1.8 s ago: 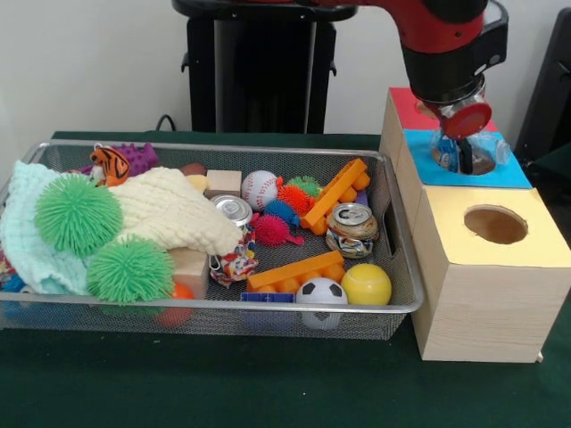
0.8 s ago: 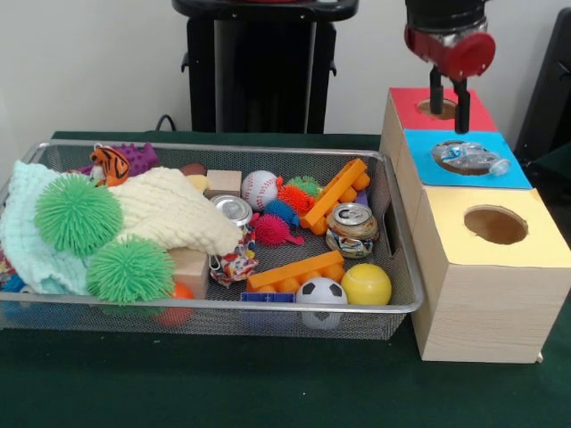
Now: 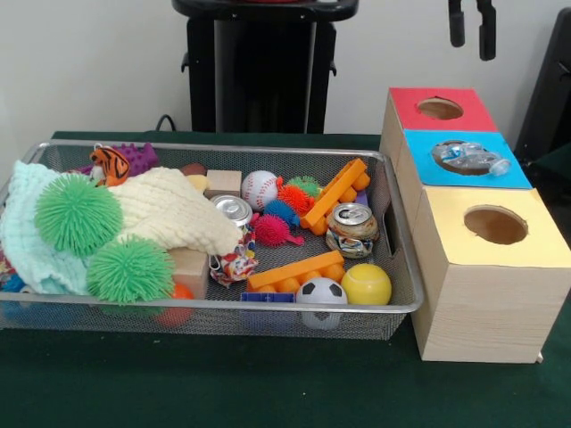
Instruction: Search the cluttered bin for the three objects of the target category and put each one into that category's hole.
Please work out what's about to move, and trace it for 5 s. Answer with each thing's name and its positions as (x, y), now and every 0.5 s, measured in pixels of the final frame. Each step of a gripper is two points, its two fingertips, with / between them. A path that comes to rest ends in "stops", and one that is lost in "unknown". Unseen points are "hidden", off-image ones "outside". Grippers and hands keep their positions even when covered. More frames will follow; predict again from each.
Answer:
robot gripper: (458, 45)/(488, 60) (446, 80)/(461, 88) (430, 130)/(438, 135) (440, 169)/(448, 174) (480, 175)/(488, 180) (510, 154)/(519, 158) (524, 128)/(534, 132) (512, 121)/(521, 126) (483, 133)/(492, 138) (460, 156)/(467, 161) (454, 168)/(460, 173)

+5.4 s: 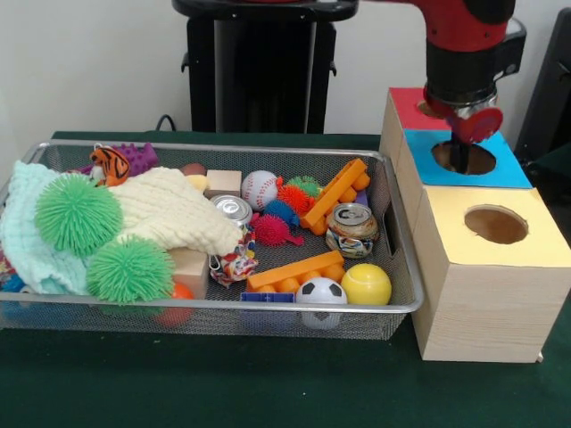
multicoloured dotted fabric: (4, 266) (4, 266) (4, 266) (4, 266) (4, 266) (4, 266) (4, 266) (4, 266) (4, 266) (4, 264) (9, 254)
robot gripper: (455, 169)/(461, 174) (473, 88)/(481, 93) (410, 68)/(418, 73) (272, 93)/(279, 98) (124, 133)/(133, 139) (92, 155)/(103, 160) (53, 167)/(65, 173) (10, 185)/(17, 191) (0, 206)/(2, 211) (7, 217)/(14, 222) (39, 210)/(50, 216)

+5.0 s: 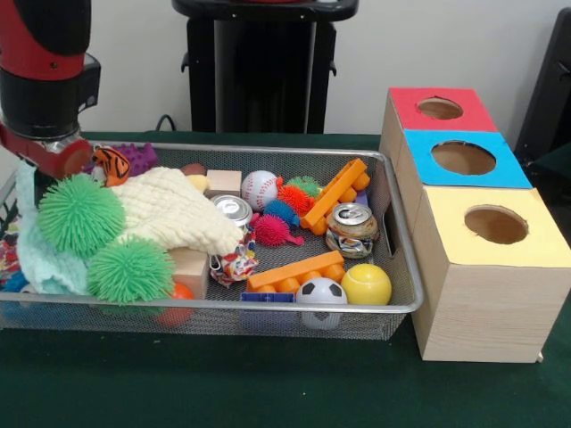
cream cloth: (170, 212) (172, 212) (183, 212) (191, 214) (205, 218) (219, 221) (251, 223) (286, 228) (298, 228) (336, 214) (354, 208)
light blue cloth: (52, 233) (54, 235) (59, 247) (69, 252) (78, 254) (87, 256) (113, 263) (153, 262) (172, 259) (253, 217) (312, 176)
green puffer ball: (81, 215) (84, 218) (96, 235) (97, 244) (106, 245) (115, 243) (145, 240) (190, 239) (204, 235) (254, 235) (259, 247)
green puffer ball: (131, 272) (131, 272) (144, 274) (154, 275) (161, 277) (168, 277) (183, 277) (201, 277) (206, 276) (203, 278) (196, 286)
toy tiger: (111, 166) (113, 166) (120, 173) (129, 180) (149, 184) (168, 187) (206, 187) (259, 185) (282, 173) hidden (314, 160)
small soccer ball: (321, 303) (321, 303) (321, 303) (321, 303) (321, 303) (323, 303) (359, 293) (381, 287) stops
yellow tennis ball: (366, 287) (366, 287) (366, 287) (366, 287) (366, 287) (367, 287) (371, 265) (374, 247) (376, 240) (375, 245) (375, 249)
orange-red ball: (173, 305) (173, 305) (196, 305) (206, 305) (212, 306) (219, 306) (256, 307) (288, 308) (296, 308) stops
small globe ball: hidden hidden hidden hidden (116, 303) (121, 303) (139, 302) (158, 290) (163, 284) (159, 279) (153, 276)
multicoloured dotted fabric: (9, 254) (13, 252) (26, 247) (40, 242) hidden hidden (87, 234) (87, 240) stops
robot gripper: (39, 210)/(50, 216) (59, 218)/(70, 224) (79, 246)/(90, 252) (94, 255)/(104, 260) (113, 256)/(123, 261) (132, 253)/(139, 259) (173, 251)/(178, 258) (230, 251)/(233, 258) (251, 243)/(254, 250) (300, 197)/(303, 203) (337, 129)/(340, 134)

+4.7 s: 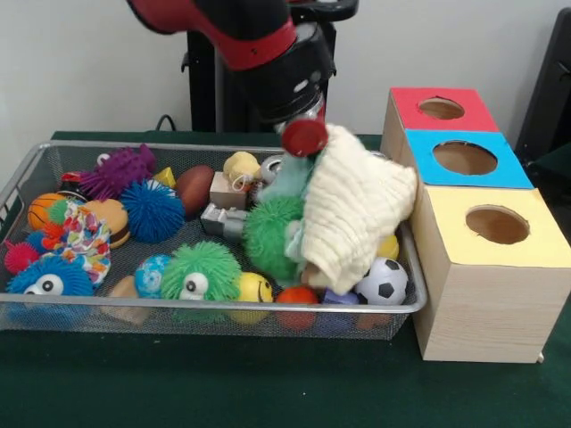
light blue cloth: (293, 196) (326, 163) (319, 172) stops
green puffer ball: (278, 236) (245, 254) stops
green puffer ball: (201, 279) (193, 290) stops
robot gripper: (324, 175)/(327, 180) (346, 99)/(349, 103) (323, 109)/(326, 113) (307, 122)/(309, 126) (260, 126)/(262, 131) (220, 133)/(223, 137) (196, 173)/(199, 178) (182, 211)/(185, 217) (125, 176)/(127, 181) (38, 161)/(41, 165) (12, 189)/(15, 195)

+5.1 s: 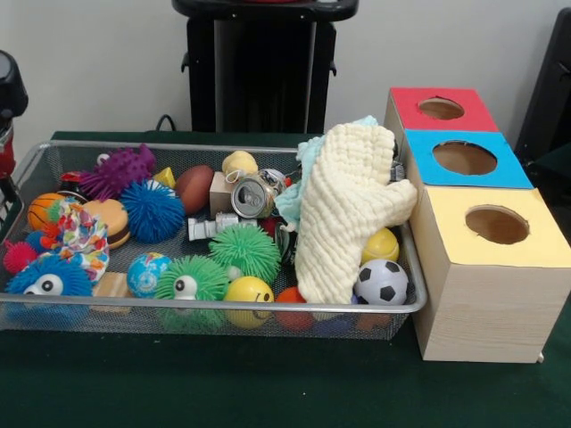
green puffer ball: (244, 254) (244, 254) (244, 254) (244, 254) (252, 255) (264, 258) (269, 259) stops
purple spiky toy: (119, 172) (119, 172) (119, 172) (119, 172) hidden (116, 177) (116, 177) (116, 177) (116, 177) (105, 187) (96, 202)
small basketball: (50, 214) (53, 214) hidden (47, 220) (49, 219) (51, 216) (51, 216) (51, 216) (51, 216) (50, 217) (39, 237)
toy hamburger: (105, 223) (105, 223) (105, 223) (111, 226) (141, 227) (159, 231) stops
small globe ball: (150, 276) (150, 276) (150, 275) (157, 272) (190, 262) (219, 250) (226, 248) stops
multicoloured dotted fabric: (84, 241) (84, 241) (89, 245) (104, 255) (130, 270) (137, 281) stops
robot gripper: (11, 197)/(13, 202) (27, 217)/(30, 222) (47, 242)/(49, 248) (69, 259)/(71, 266) (125, 255)/(127, 262) (208, 214)/(210, 220) (274, 135)/(276, 141) (236, 99)/(238, 104) (194, 149)/(196, 154) (152, 167)/(154, 173) (125, 190)/(126, 197)

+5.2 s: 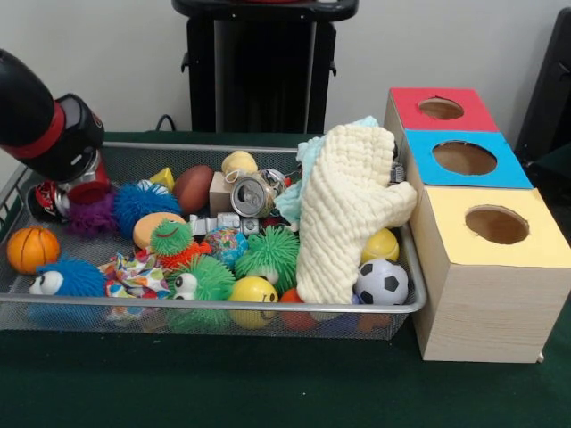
cream cloth: (349, 210) (349, 210) (349, 210) (349, 210) (349, 210) (355, 212) (368, 216) (370, 222) (355, 226) (326, 220) (285, 217)
light blue cloth: (319, 172) (319, 172) (319, 172) (319, 172) (319, 172) (319, 174) (318, 178) (315, 181) (304, 182) (287, 180) (277, 177)
green puffer ball: (269, 259) (269, 259) (269, 259) (271, 259) (272, 259) (272, 259) (275, 259) (264, 258) (239, 255) (219, 255) (214, 259)
green puffer ball: (200, 292) (200, 292) (200, 292) (200, 292) (200, 292) (200, 292) (200, 292) (192, 291) (174, 289) (163, 289) (163, 289)
small soccer ball: (381, 284) (381, 284) (381, 284) (381, 284) (381, 284) (381, 284) (381, 286) (376, 292) (366, 299) (361, 298) (366, 297)
yellow tennis ball: (375, 250) (375, 250) (375, 250) (375, 250) (375, 250) (375, 250) (375, 250) hidden hidden (311, 251) (311, 251)
orange-red ball: (300, 309) (300, 309) (300, 309) (300, 309) (300, 309) (300, 309) (299, 309) (288, 308) (265, 308) (256, 308) (263, 309)
small basketball: (33, 250) (20, 275) stops
blue puffer ball: (145, 210) (145, 210) (148, 213) (168, 204) (158, 208) (158, 209) (158, 209) (155, 208) (146, 206) (135, 204) (130, 203)
toy hamburger: (160, 234) (160, 234) (164, 234) (191, 233) (190, 232) (190, 232) (190, 232) (186, 230) (176, 227) (160, 226) (145, 229)
small globe ball: (226, 248) (226, 248) (227, 248) (235, 248) (235, 246) (235, 246) (234, 246) (229, 245) (217, 243) (200, 242) (186, 245)
multicoloured dotted fabric: (135, 283) (135, 283) (135, 283) (135, 283) (135, 283) (135, 283) (135, 283) (130, 283) (120, 283) (112, 284) (112, 284)
robot gripper: (118, 202)/(120, 208) (123, 204)/(124, 210) (128, 209)/(130, 216) (158, 221)/(157, 228) (252, 223)/(250, 230) (335, 206)/(335, 212) (374, 208)/(377, 213) (390, 225)/(395, 231) (365, 234)/(372, 240) (309, 234)/(317, 240) (252, 234)/(260, 240)

